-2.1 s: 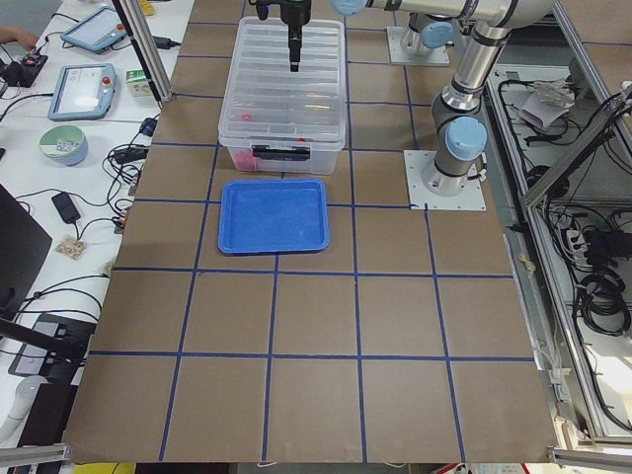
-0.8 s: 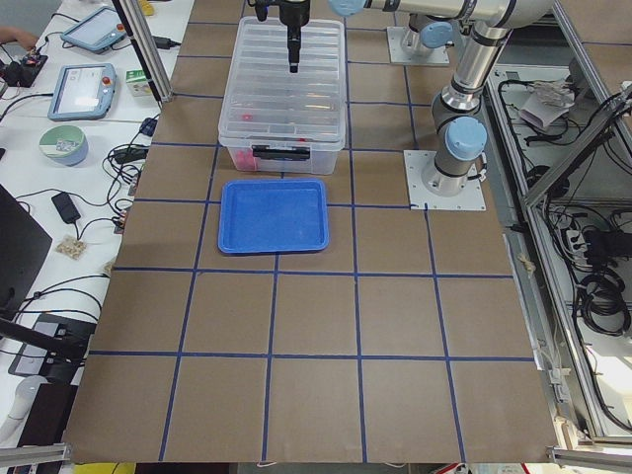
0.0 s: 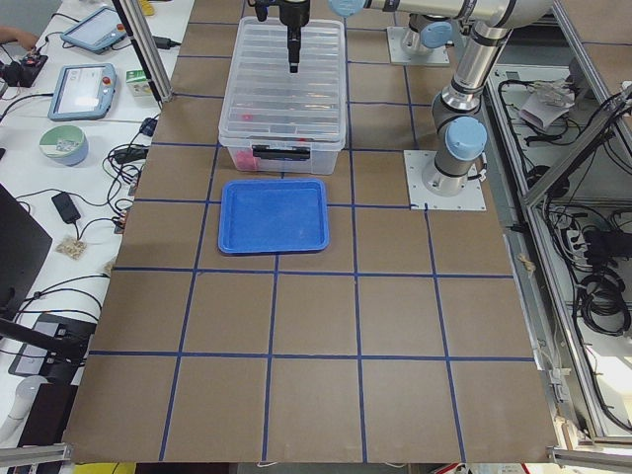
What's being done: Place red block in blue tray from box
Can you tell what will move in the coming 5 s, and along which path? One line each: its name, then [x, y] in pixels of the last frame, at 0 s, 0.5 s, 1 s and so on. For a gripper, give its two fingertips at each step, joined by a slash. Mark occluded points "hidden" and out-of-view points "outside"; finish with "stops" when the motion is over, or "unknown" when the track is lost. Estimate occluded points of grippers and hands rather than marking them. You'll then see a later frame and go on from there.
clear ribbed plastic lid: [285, 79] [287, 64] [288, 49] [289, 41] [289, 37] [290, 33] stops
robot's left gripper: [294, 74]/[294, 55] [294, 74]/[294, 55] [294, 74]/[294, 54] [294, 73]/[294, 54] [294, 73]/[294, 54] [294, 73]/[293, 54] [295, 74]/[291, 54] [297, 96]/[283, 80] [303, 121]/[287, 108] [306, 132]/[289, 120] [306, 138]/[289, 127]
robot's right gripper: [302, 28]/[302, 13] [301, 22]/[301, 5] [300, 9]/outside [301, 4]/outside outside outside outside outside stops

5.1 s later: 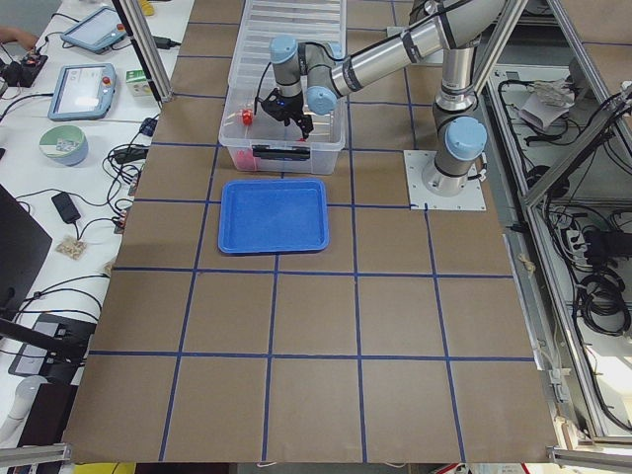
red block: [301, 143] [301, 143] hidden hidden hidden hidden hidden [286, 129] [276, 108] [268, 116] [264, 157]
robot's left gripper: [305, 139]/[288, 127] [306, 142]/[289, 131] [307, 145]/[290, 134] [309, 151]/[292, 140] [309, 154]/[294, 143] [308, 154]/[295, 145] [302, 151]/[296, 146] [295, 139]/[289, 133] [284, 106]/[279, 100] [274, 123]/[271, 116] [270, 169]/[269, 160]

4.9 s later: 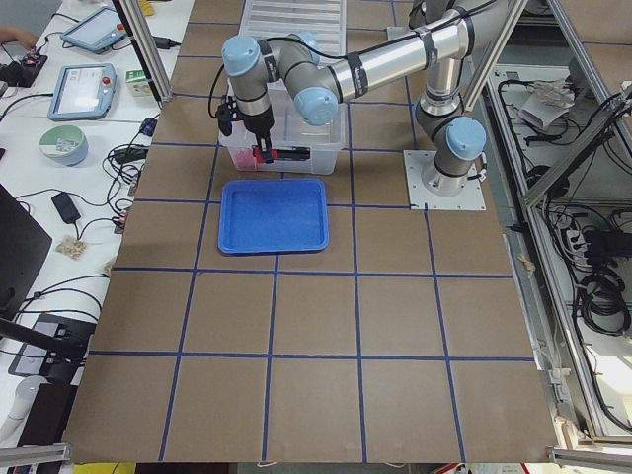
clear ribbed plastic lid: [290, 32] [290, 32] [290, 32] [290, 32] [290, 32] [290, 32] [290, 32] [289, 42] [287, 53] [287, 65] [286, 76]
red block: [264, 153] [271, 191] [273, 199] [275, 203] [275, 207] stops
robot's left gripper: [270, 164]/[269, 156] [274, 200]/[274, 191] [278, 208]/[277, 199] [279, 210]/[279, 201] [281, 212]/[280, 203] [280, 214]/[279, 198] [275, 198]/[274, 175] [271, 131]/[270, 110] [287, 80]/[290, 61] [295, 70]/[298, 52] [295, 75]/[296, 56]
robot's right gripper: outside outside outside outside outside outside outside outside [303, 6]/outside [303, 16]/[302, 4] [299, 11]/outside

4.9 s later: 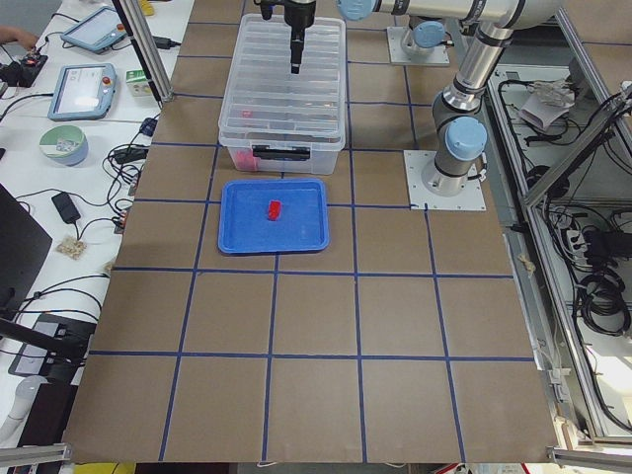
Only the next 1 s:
robot's right gripper: [300, 14]/[299, 2] outside outside

